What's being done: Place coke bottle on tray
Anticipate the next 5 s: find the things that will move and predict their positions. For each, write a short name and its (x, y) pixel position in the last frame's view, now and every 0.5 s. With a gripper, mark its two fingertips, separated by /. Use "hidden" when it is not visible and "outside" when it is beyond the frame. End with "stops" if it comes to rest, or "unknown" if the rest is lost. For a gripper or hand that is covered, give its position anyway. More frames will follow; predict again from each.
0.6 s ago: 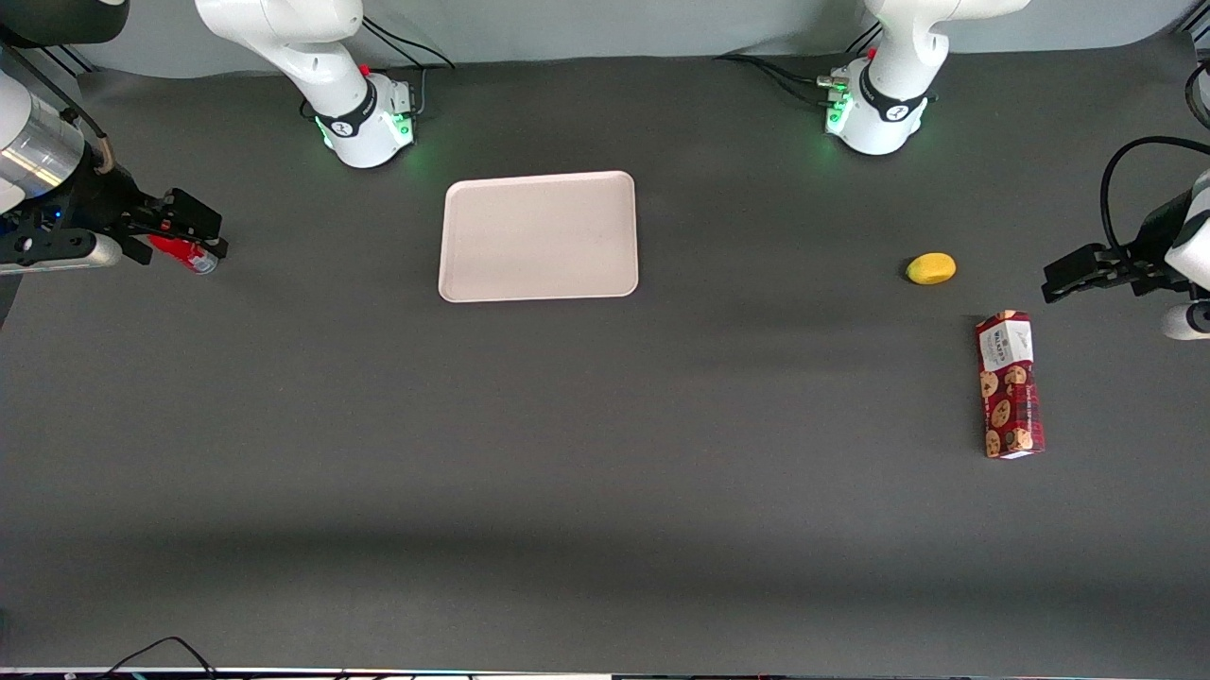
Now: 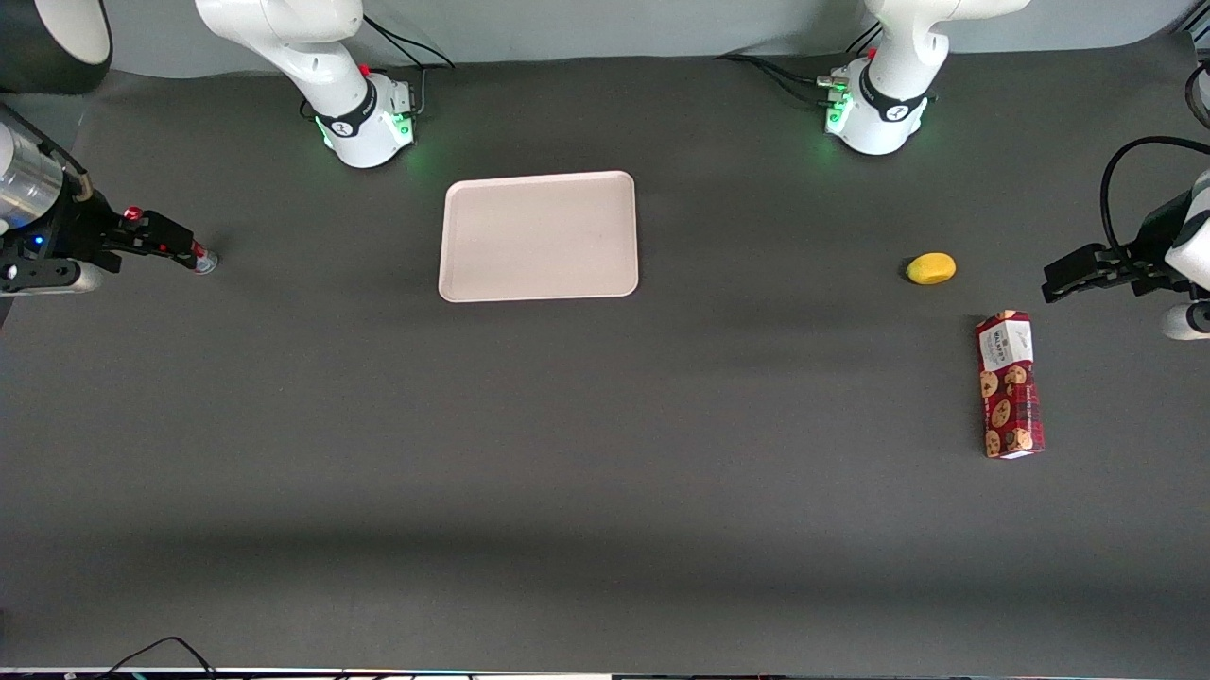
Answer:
red coke bottle: (174, 242) (174, 242) (174, 242) (174, 242) (174, 242) (174, 242) (174, 242) (168, 243) (154, 240) (111, 228) (159, 207)
gripper: (125, 266)/(195, 262) (61, 258)/(125, 247) (86, 239)/(140, 226) (82, 215)/(135, 204) (104, 223)/(154, 213) (104, 224)/(155, 216) (114, 227)/(159, 219) (132, 227)/(150, 224) (131, 223)/(148, 220) (61, 219)/(82, 213) (80, 184)/(105, 177)

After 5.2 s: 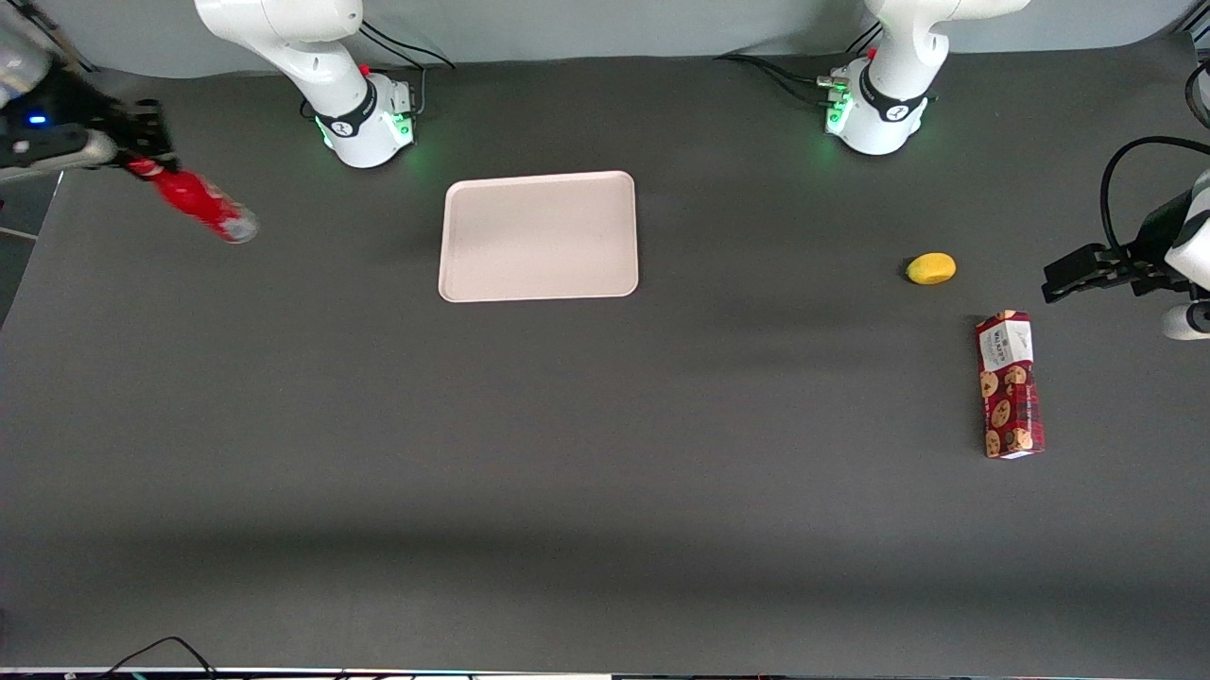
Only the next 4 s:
red coke bottle: (199, 198) (357, 218) (442, 239) (467, 245) (478, 242) stops
gripper: (144, 175)/(169, 169) (330, 186)/(353, 182) (431, 221)/(451, 219) (444, 230)/(462, 229) (456, 227)/(474, 226) (438, 227)/(488, 226) (395, 251)/(449, 251) (260, 265)/(325, 266) (142, 311)/(212, 308)

